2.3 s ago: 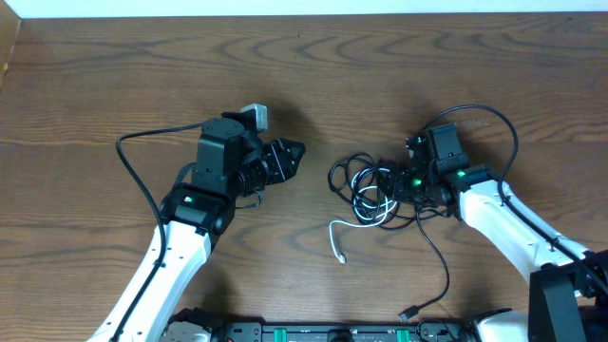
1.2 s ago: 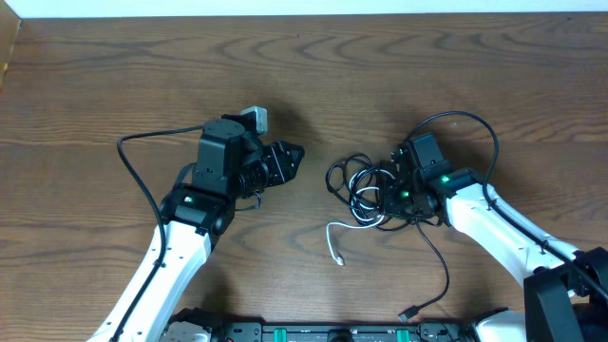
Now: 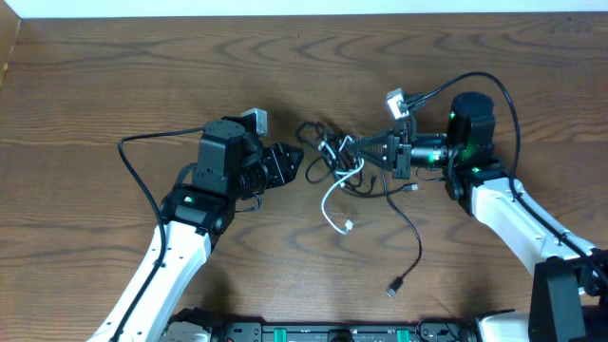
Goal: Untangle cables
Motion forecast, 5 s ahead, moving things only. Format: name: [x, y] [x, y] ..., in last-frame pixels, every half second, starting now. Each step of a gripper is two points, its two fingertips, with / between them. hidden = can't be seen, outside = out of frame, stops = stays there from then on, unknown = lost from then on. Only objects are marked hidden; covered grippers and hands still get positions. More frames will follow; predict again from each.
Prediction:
black cable: [353, 181] [373, 175] [395, 181] stops
white cable: [340, 178] [366, 175] [397, 178] [395, 178] [394, 179] [392, 180] [390, 179] [386, 180] stops
robot's right gripper: [352, 148]/[352, 148] [397, 172]/[397, 172] [443, 185]/[452, 185] [422, 164]/[436, 165] [400, 188]/[406, 192] [400, 182]/[406, 187] [395, 186]/[395, 186] [391, 184]/[391, 184] [401, 151]/[401, 151] [403, 166]/[403, 166] [402, 173]/[402, 173]

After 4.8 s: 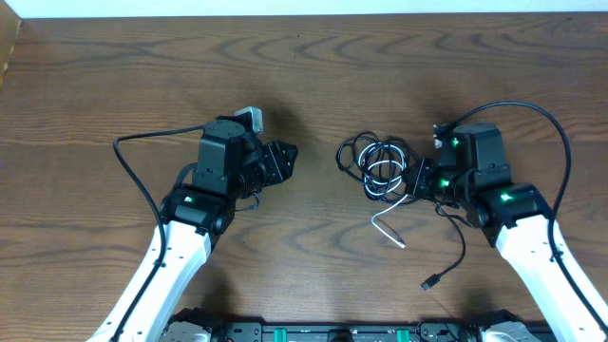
robot's left gripper: [280, 153]/[296, 149] [280, 154]/[296, 148] [279, 160]/[306, 146] [280, 161]/[308, 146] [280, 169]/[308, 153] stops
robot's right gripper: [403, 173]/[403, 173] [402, 172]/[402, 172] [396, 156]/[396, 156] [382, 154]/[382, 154] [383, 134]/[383, 134] [397, 186]/[401, 189] [404, 198]/[407, 201] [404, 190]/[407, 194] [389, 191]/[391, 194] [388, 182]/[391, 188] [387, 186]/[387, 186]

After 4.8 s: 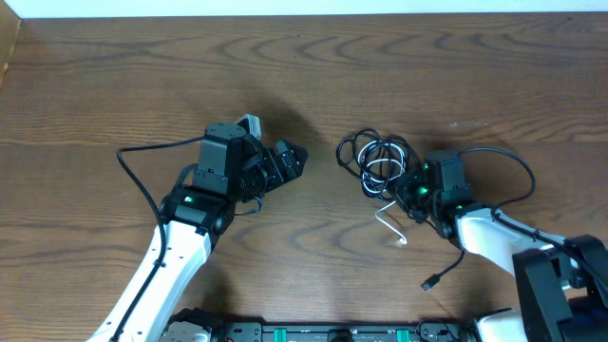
white cable: [383, 177] [378, 180] [374, 183] [373, 185] [373, 185] [373, 185] [373, 185] [371, 184] [367, 182] [367, 183] [379, 188]
robot's left gripper: [277, 167]/[307, 153] [277, 167]/[307, 153] [285, 165]/[314, 154] [309, 176]/[339, 174] [325, 163]/[358, 160] [323, 162]/[348, 159] [331, 159]/[352, 158] [340, 157]/[342, 157] [339, 131]/[341, 131] [358, 151]/[359, 152] [382, 164]/[383, 165]
robot's right gripper: [389, 186]/[390, 187] [378, 182]/[378, 182] [362, 182]/[362, 182] [388, 175]/[394, 175] [415, 175]/[426, 177] [417, 180]/[429, 183] [420, 179]/[432, 182] [419, 186]/[430, 189] [399, 193]/[408, 193] [380, 181]/[386, 180] [378, 184]/[383, 185]

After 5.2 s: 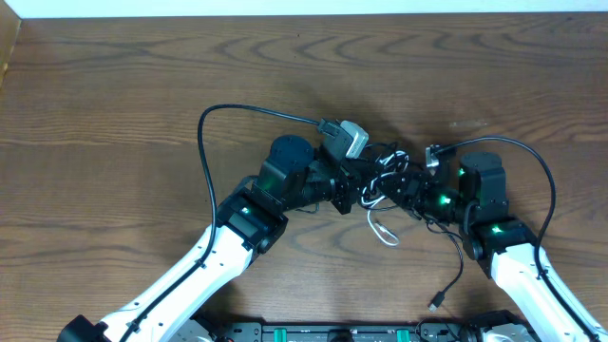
black cable: [394, 188] [402, 188] [410, 190] [418, 180] [417, 173] [417, 173] [412, 174] [406, 176] [404, 177] [397, 185] [381, 183]
white cable: [383, 188] [389, 186] [409, 195] [419, 189] [423, 186] [423, 186] [416, 189] [409, 192] [406, 193] [394, 200] [372, 189]
robot's left gripper: [383, 166]/[384, 167] [395, 160]/[396, 162] [370, 144]/[371, 146] [297, 112]/[298, 113] [302, 134]/[303, 135] [307, 138]/[309, 138] [307, 138]/[309, 138] [305, 152]/[307, 153] [304, 153]/[308, 154] [304, 153]/[308, 154] [309, 157]/[313, 158]
robot's right gripper: [376, 182]/[383, 188] [389, 173]/[392, 177] [395, 177]/[402, 184] [433, 174]/[443, 184] [409, 154]/[424, 158] [386, 171]/[428, 165] [394, 177]/[399, 176] [358, 168]/[361, 166] [379, 182]/[411, 177] [374, 185]/[374, 185] [358, 161]/[358, 161]

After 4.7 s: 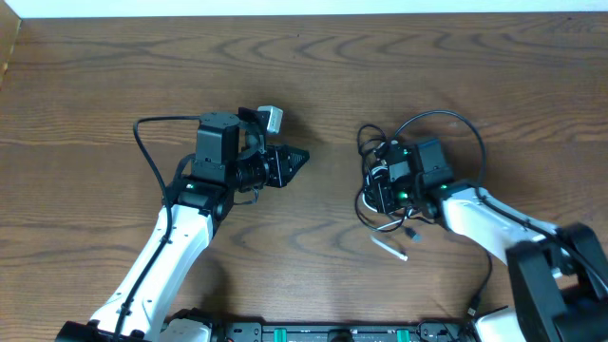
black cable: [392, 190] [373, 179] [372, 184] [372, 188] [372, 190] [372, 191] [352, 186] [334, 180] [339, 175] [344, 171] [347, 171]
white cable: [387, 204] [362, 179] [359, 182] [357, 184] [357, 185] [356, 185] [336, 179] [319, 172] [327, 171] [334, 171] [341, 171]
robot's left gripper: [304, 154]/[308, 155] [312, 161]/[321, 163] [318, 145]/[333, 143] [328, 155]/[353, 137] [334, 144]/[336, 142] [329, 141]/[330, 140] [320, 131]/[321, 130] [309, 115]/[310, 114] [325, 119]/[326, 118] [329, 120]/[330, 119] [330, 121]/[331, 120]
robot's right gripper: [367, 189]/[367, 189] [355, 168]/[355, 168] [345, 176]/[345, 176] [345, 176]/[345, 176] [346, 177]/[346, 177] [346, 178]/[346, 178] [344, 182]/[348, 177] [355, 180]/[365, 175] [359, 157]/[375, 154] [352, 163]/[367, 159] [360, 153]/[373, 150]

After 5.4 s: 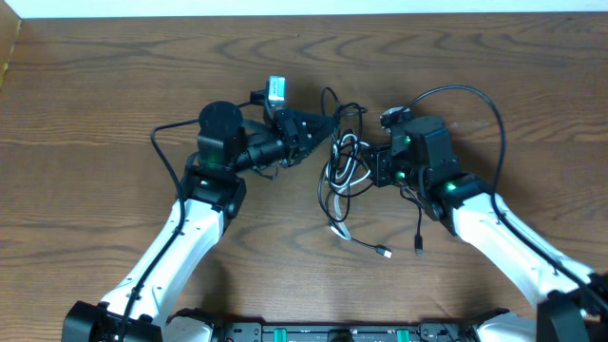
black cable: [351, 172] [365, 165] [374, 160] [357, 159] [348, 158] [349, 158] [354, 160] [357, 160] [357, 165] [365, 165] [380, 152]
white cable: [346, 171] [382, 158] [406, 145] [377, 138] [354, 155] [353, 159] [356, 165] [359, 166] [361, 172] [372, 163] [389, 136]
robot's left gripper: [338, 123]/[339, 122] [346, 131]/[346, 130] [335, 124]/[335, 123] [333, 122]/[334, 122] [333, 122]/[334, 122] [335, 122]/[336, 123] [347, 129]/[348, 130] [350, 132]/[350, 133] [355, 138]/[355, 139] [341, 130]/[342, 131] [340, 140]/[341, 141]
robot's right gripper: [363, 152]/[372, 150] [448, 133]/[449, 133] [514, 138]/[526, 145] [432, 129]/[454, 131] [409, 146]/[416, 142] [353, 154]/[361, 155] [346, 138]/[355, 144] [351, 132]/[359, 140] [351, 140]/[353, 142] [372, 162]/[372, 162] [394, 117]/[394, 117]

